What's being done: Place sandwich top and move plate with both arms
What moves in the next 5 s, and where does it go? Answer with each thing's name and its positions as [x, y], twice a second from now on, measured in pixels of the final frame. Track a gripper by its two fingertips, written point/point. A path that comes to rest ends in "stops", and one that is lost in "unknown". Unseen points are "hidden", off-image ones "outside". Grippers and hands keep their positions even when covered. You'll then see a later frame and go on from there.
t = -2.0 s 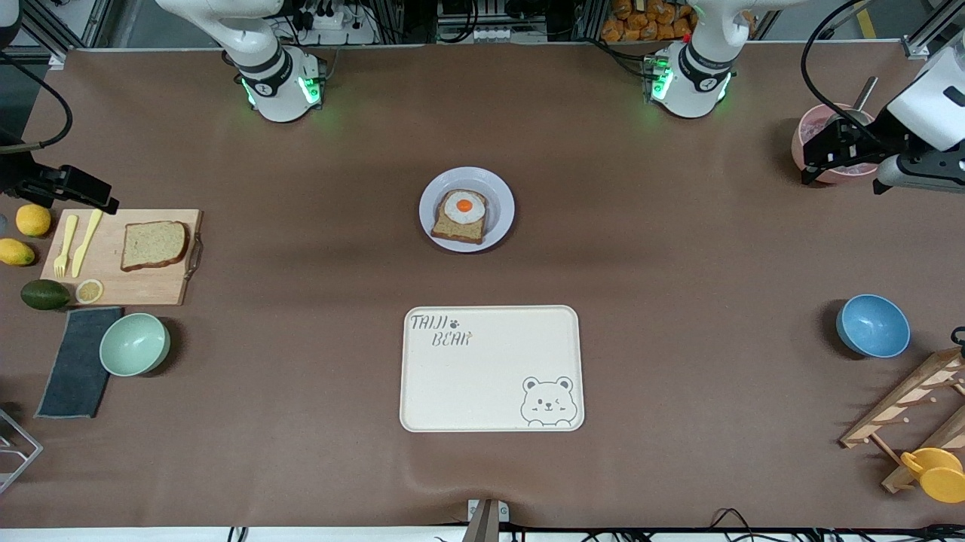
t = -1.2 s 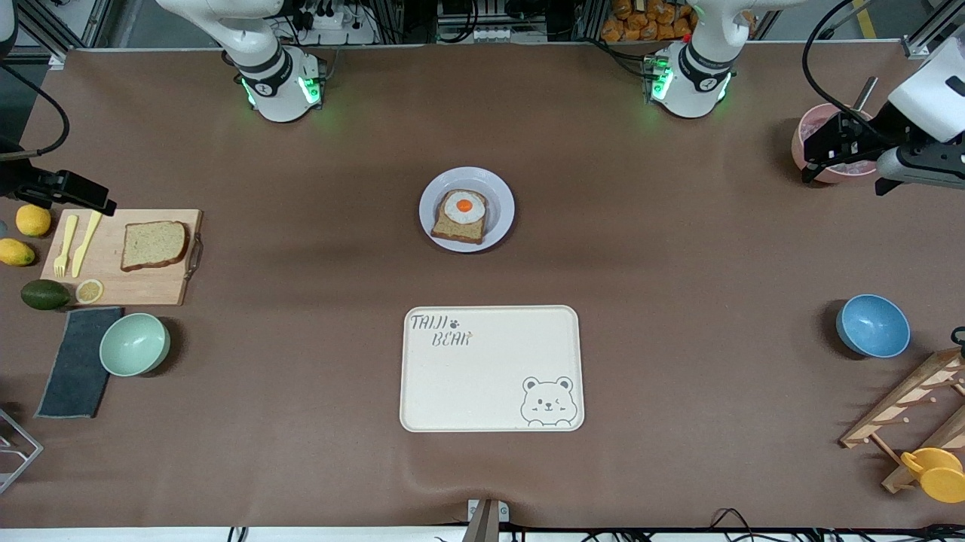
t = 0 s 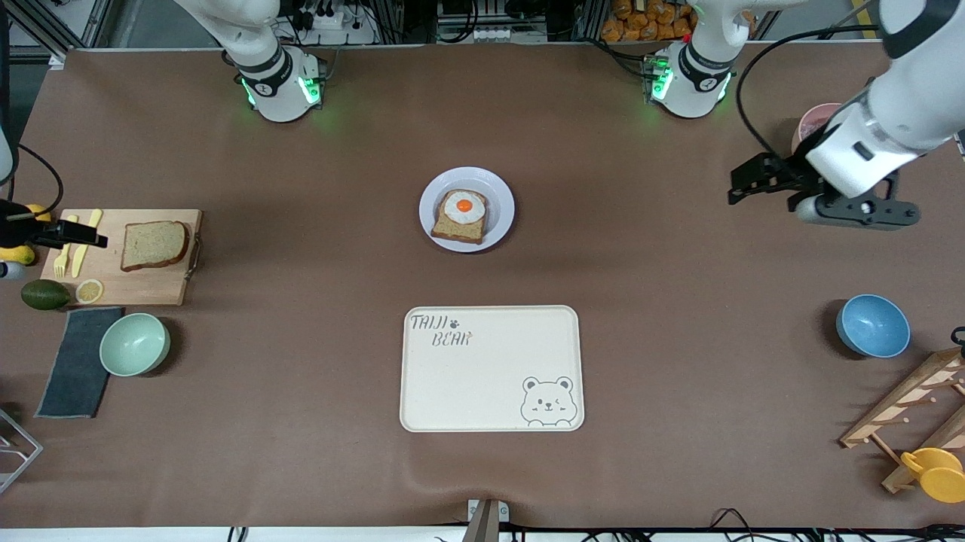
top bread slice: [154, 244] [154, 244] [154, 244] [154, 244] [154, 244] [154, 244] [154, 244] [158, 245] [172, 248] [191, 251] [246, 246]
robot's left gripper: [730, 201]/[784, 206] [692, 210]/[745, 213] [688, 213]/[740, 216] [687, 215]/[738, 217] [686, 216]/[737, 218] [686, 216]/[737, 218] [686, 216]/[737, 218] [680, 215]/[730, 218] [676, 223]/[727, 227] [662, 238]/[711, 243] [648, 238]/[696, 241]
robot's right gripper: [64, 245]/[105, 243] [75, 257]/[108, 250] [79, 256]/[108, 247] [99, 260]/[121, 252] [108, 256]/[125, 250] [116, 256]/[129, 251] [125, 255]/[131, 252] [130, 253]/[132, 252] [137, 257]/[138, 257] [157, 261]/[158, 261] [211, 261]/[212, 261]

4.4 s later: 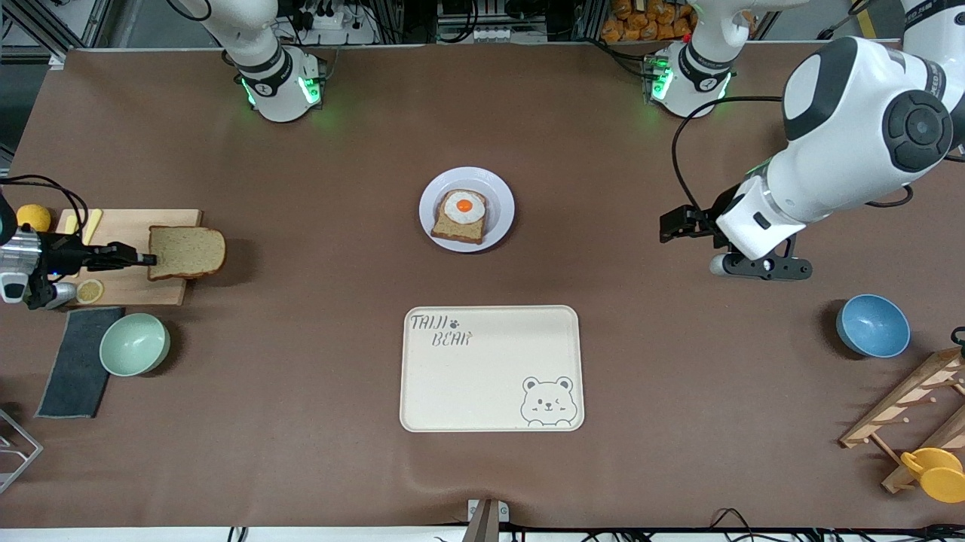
top bread slice: [185, 251] [241, 247] [296, 242] [348, 235] [402, 230] [445, 218] [460, 212] stops
robot's left gripper: [663, 238]/[712, 242] [651, 239]/[699, 241] [629, 236]/[677, 238] [614, 238]/[661, 240] [594, 236]/[637, 238] [585, 227]/[628, 229] [585, 225]/[628, 227] [583, 223]/[624, 224] [582, 220]/[623, 221] [567, 212]/[605, 215] [550, 208]/[586, 212]
robot's right gripper: [154, 261]/[155, 260] [204, 262]/[204, 262] [269, 250]/[270, 250] [317, 243]/[317, 243] [373, 236]/[375, 236] [415, 223]/[417, 223] [432, 216]/[434, 216] [438, 212]/[440, 212] [437, 212]/[441, 211] [428, 215]/[446, 210] [408, 234]/[427, 230]

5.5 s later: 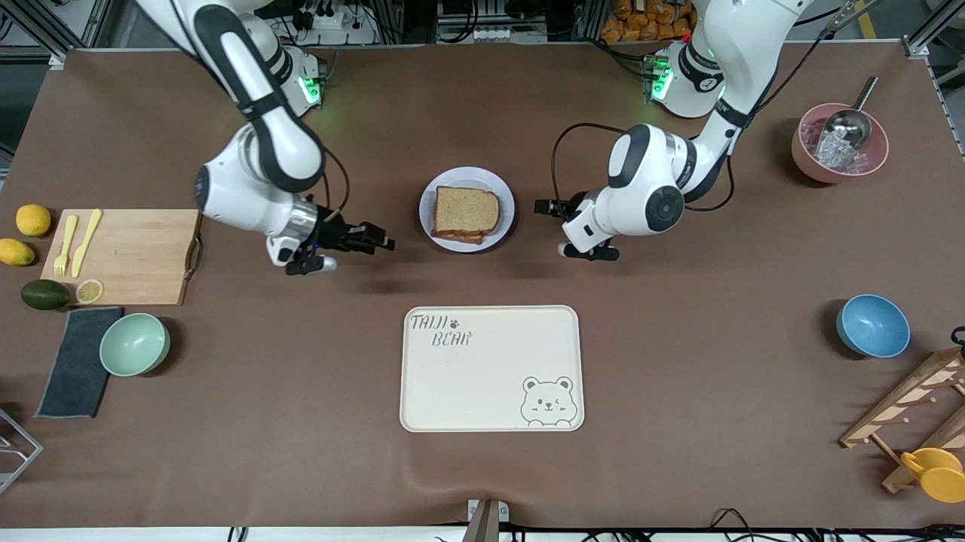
top bread slice: [466, 211] [466, 211] [466, 211] [463, 210] [459, 210] [456, 209] [454, 209] [454, 211] [455, 217] [458, 230] [456, 237]
white round plate: [466, 209] [466, 209] [466, 209] [466, 209] [466, 209] [466, 209] [466, 209] [468, 209] [470, 215] [476, 225] [471, 231]
bottom bread slice: [460, 217] [460, 217] [460, 217] [460, 217] [460, 217] [460, 217] [460, 217] [461, 218] [463, 224] [467, 236] [465, 242]
robot's left gripper: [537, 209]/[571, 212] [508, 205]/[540, 209] [504, 204]/[536, 208] [499, 209]/[531, 212] [492, 209]/[523, 213] [489, 206]/[521, 211] [492, 205]/[508, 208] [495, 208]/[498, 208] [499, 213]/[501, 214] [501, 220]/[503, 220] [498, 223]/[500, 224]
robot's right gripper: [373, 250]/[392, 245] [296, 259]/[314, 252] [215, 256]/[240, 248] [122, 253]/[161, 247] [60, 231]/[110, 226] [46, 219]/[104, 215] [39, 220]/[102, 216] [39, 220]/[105, 216] [45, 222]/[111, 217] [55, 217]/[119, 211] [54, 217]/[118, 212]

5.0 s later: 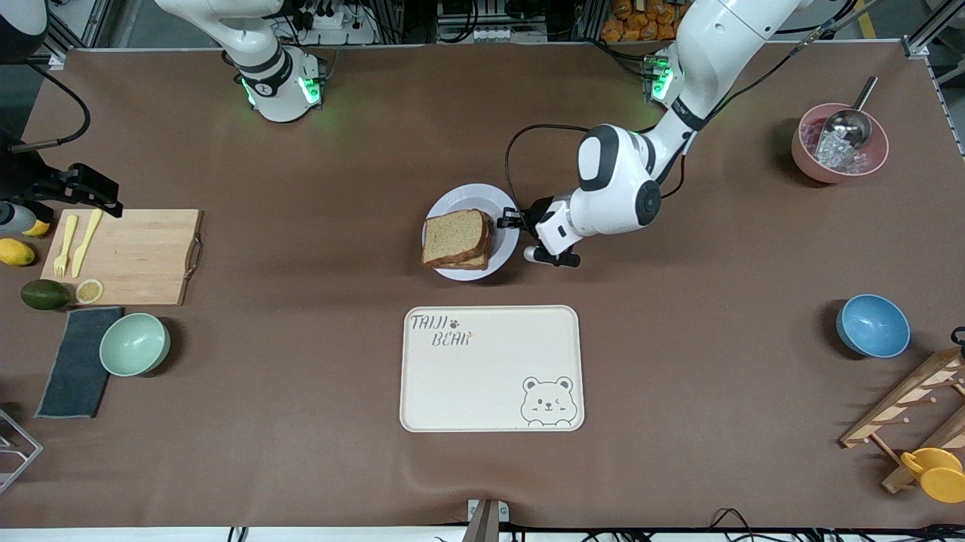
top bread slice: [455, 238] [462, 282] [469, 326] [474, 358] [475, 368] stops
white round plate: [470, 232] [477, 273] [483, 313] [487, 344] [486, 354] [478, 357] stops
bottom bread slice: [464, 242] [471, 284] [477, 326] [482, 357] [482, 366] stops
robot's left gripper: [498, 224]/[500, 224] [488, 248]/[490, 248] [509, 300]/[511, 299] [511, 326]/[513, 326] [511, 335]/[512, 334] [510, 346]/[528, 341] [533, 359]/[562, 356] [582, 348]/[616, 348] [639, 341]/[677, 341] [699, 305]/[743, 308] [758, 248]/[810, 251]

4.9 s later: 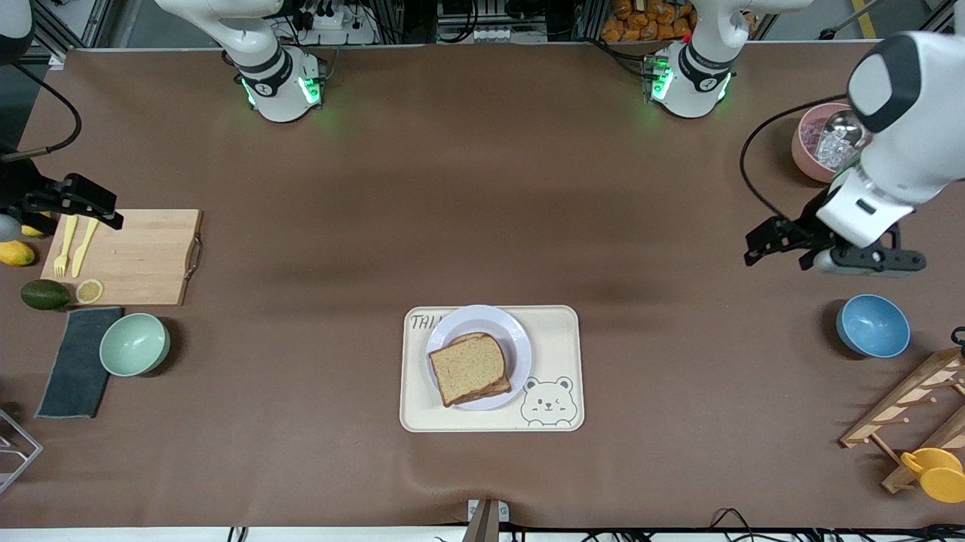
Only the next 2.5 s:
robot's left gripper: [750, 261]/[800, 264] [788, 221]/[843, 224] [804, 198]/[867, 202] [795, 197]/[858, 200] [780, 192]/[843, 198] [783, 188]/[849, 194]

